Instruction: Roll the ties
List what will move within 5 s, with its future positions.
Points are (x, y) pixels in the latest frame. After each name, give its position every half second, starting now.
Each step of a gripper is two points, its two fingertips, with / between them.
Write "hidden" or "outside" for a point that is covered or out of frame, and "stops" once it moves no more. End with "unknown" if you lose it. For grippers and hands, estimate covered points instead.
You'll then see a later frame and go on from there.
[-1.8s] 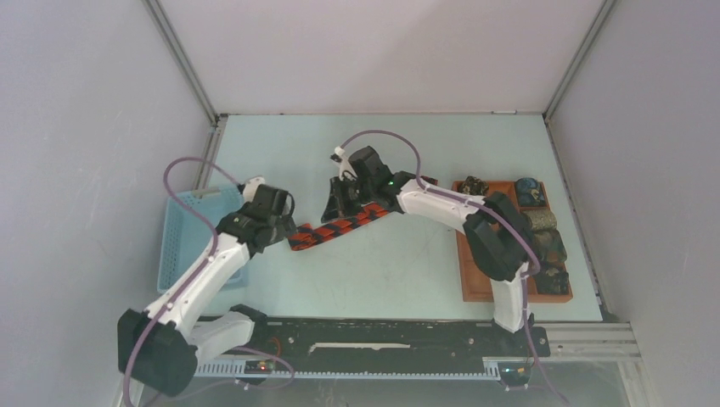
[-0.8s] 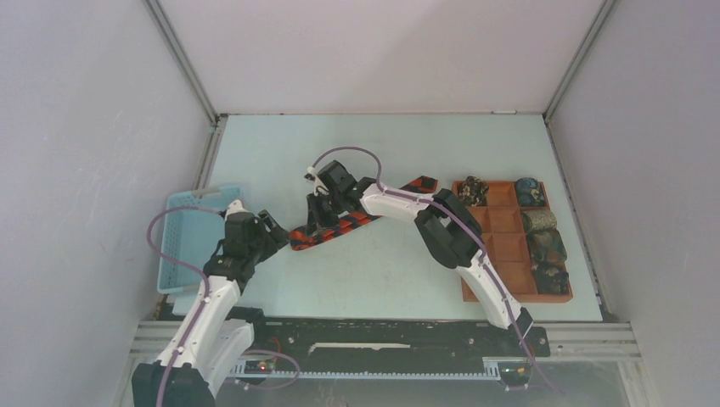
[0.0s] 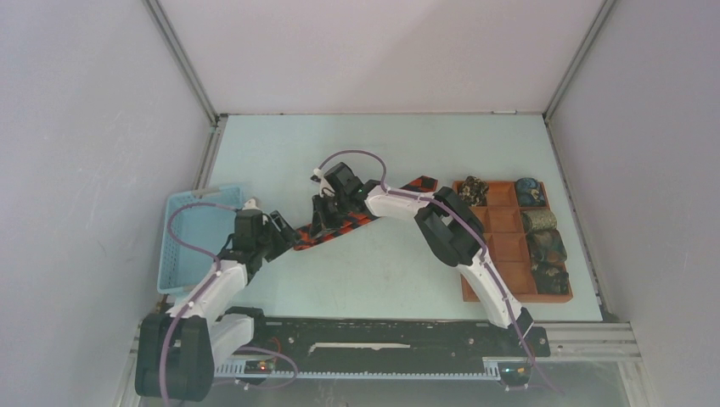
red and navy striped tie: (360, 216) (361, 215) (362, 215) (361, 216) (356, 220) (352, 224) stops
robot's left gripper: (285, 246)/(300, 235) (293, 243)/(305, 235) (301, 237)/(306, 234) (300, 238)/(305, 235) (293, 240)/(297, 239) (290, 242)/(295, 241) (287, 240)/(292, 240) (288, 239)/(293, 240) (296, 239)/(301, 241) (303, 239)/(307, 241) (305, 236)/(317, 242)
robot's right gripper: (311, 237)/(311, 237) (312, 236)/(312, 236) (315, 233)/(315, 233) (317, 221)/(317, 221) (310, 234)/(310, 234) (305, 247)/(305, 247) (332, 232)/(332, 232) (356, 207)/(356, 207) (372, 201)/(372, 201) (380, 201)/(380, 201) (383, 201)/(383, 201)

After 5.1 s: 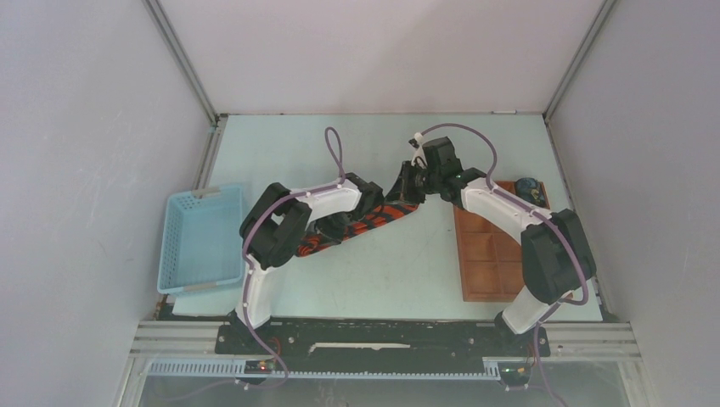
robot's left gripper: (306, 236)/(319, 242) (315, 234)/(331, 239) (311, 225)/(327, 228) (277, 210)/(284, 210) (288, 223)/(288, 223) (295, 229)/(295, 229) (300, 240)/(300, 240) (297, 237)/(298, 237) (270, 212)/(282, 210) (262, 238)/(286, 227) (272, 248)/(293, 235)
robot's right gripper: (384, 201)/(384, 201) (383, 202)/(383, 202) (378, 207)/(378, 207) (341, 241)/(341, 241) (314, 261)/(314, 261) (312, 256)/(312, 256) (310, 253)/(310, 253) (310, 254)/(310, 254) (312, 239)/(312, 239) (315, 227)/(315, 227) (306, 233)/(306, 233)

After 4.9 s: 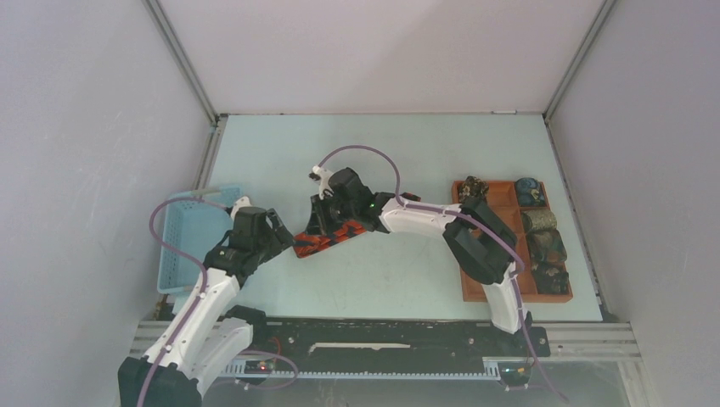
robot's left gripper: (269, 250)/(291, 236) (278, 246)/(298, 233) (286, 248)/(305, 235) (291, 245)/(310, 233) (299, 246)/(314, 236) (306, 241)/(312, 237) (298, 245)/(304, 242) (291, 245)/(298, 243) (292, 246)/(299, 246) (298, 245)/(305, 247) (304, 244)/(311, 247)
robot's right gripper: (306, 233)/(306, 233) (310, 236)/(310, 236) (313, 236)/(313, 236) (316, 236)/(316, 236) (318, 236)/(318, 236) (320, 236)/(320, 236) (323, 232)/(323, 232) (331, 224)/(331, 224) (351, 214)/(351, 214) (366, 204)/(366, 204) (372, 201)/(372, 201)

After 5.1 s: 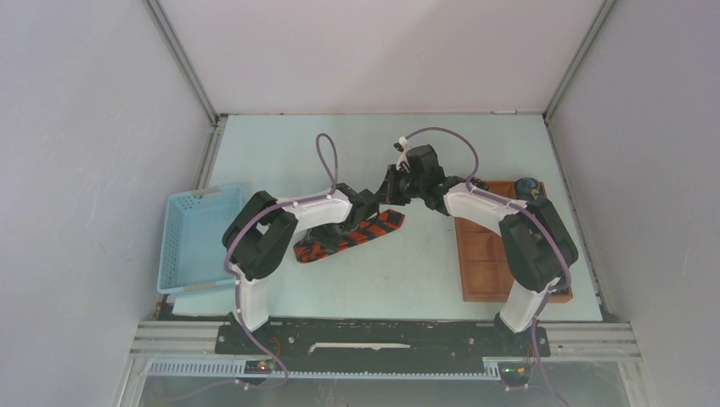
robot's left gripper: (304, 243)/(316, 248) (304, 237)/(324, 243) (291, 230)/(320, 235) (269, 242)/(302, 237) (263, 262)/(290, 246) (271, 262)/(296, 246) (279, 263)/(303, 246) (287, 262)/(309, 245) (293, 258)/(312, 242) (304, 253)/(319, 241) (312, 249)/(319, 243)
robot's right gripper: (373, 200)/(373, 200) (373, 197)/(373, 197) (369, 199)/(369, 199) (345, 213)/(347, 213) (312, 224)/(320, 221) (307, 241)/(311, 240) (313, 241)/(315, 241) (319, 242)/(320, 242) stops

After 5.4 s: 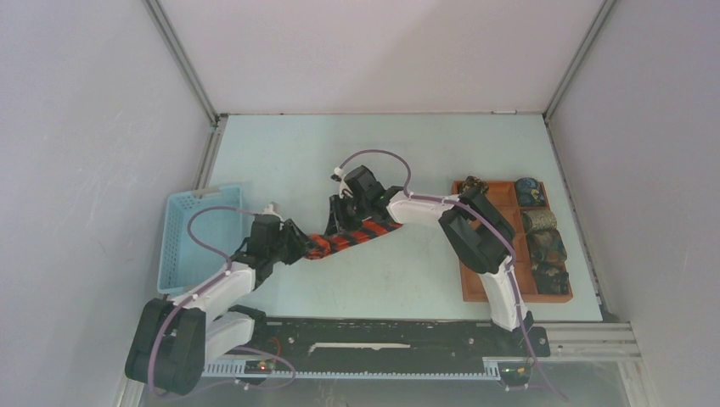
robot's left gripper: (309, 249)/(316, 244) (302, 248)/(311, 244) (302, 244)/(312, 243) (303, 240)/(313, 242) (310, 239)/(318, 242) (315, 240)/(327, 246) (313, 237)/(331, 246) (319, 231)/(341, 238) (315, 248)/(321, 248) (323, 265)/(323, 265) (328, 260)/(328, 260)
robot's right gripper: (326, 236)/(330, 235) (337, 226)/(341, 226) (348, 217)/(359, 217) (367, 208)/(381, 210) (383, 199)/(398, 201) (390, 196)/(404, 198) (391, 192)/(406, 195) (387, 189)/(400, 191) (347, 195)/(355, 196) (316, 215)/(320, 216) (314, 233)/(315, 233)

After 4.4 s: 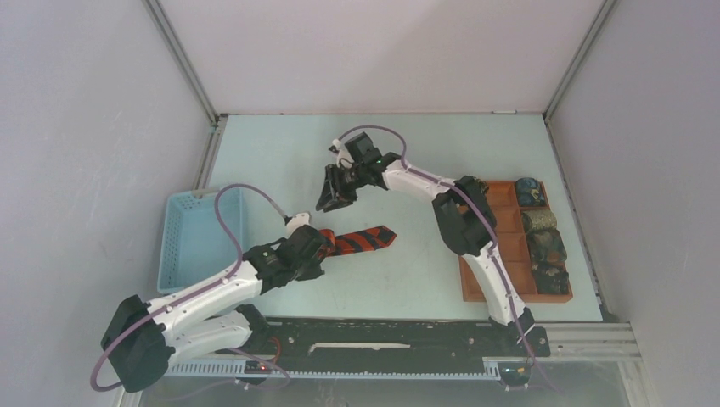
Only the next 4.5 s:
robot's left gripper: (318, 268)/(319, 267) (328, 261)/(328, 261) (326, 257)/(326, 257) (326, 255)/(326, 255) (319, 257)/(331, 255) (302, 257)/(326, 252) (287, 252)/(311, 243) (288, 250)/(312, 240) (295, 246)/(318, 236) (304, 248)/(326, 238)
robot's right gripper: (318, 208)/(324, 210) (315, 231)/(317, 231) (317, 238)/(318, 238) (318, 239)/(318, 239) (318, 234)/(323, 235) (324, 210)/(335, 211) (330, 224)/(335, 224) (323, 237)/(326, 237) (330, 242)/(332, 242) (334, 243)/(335, 243)

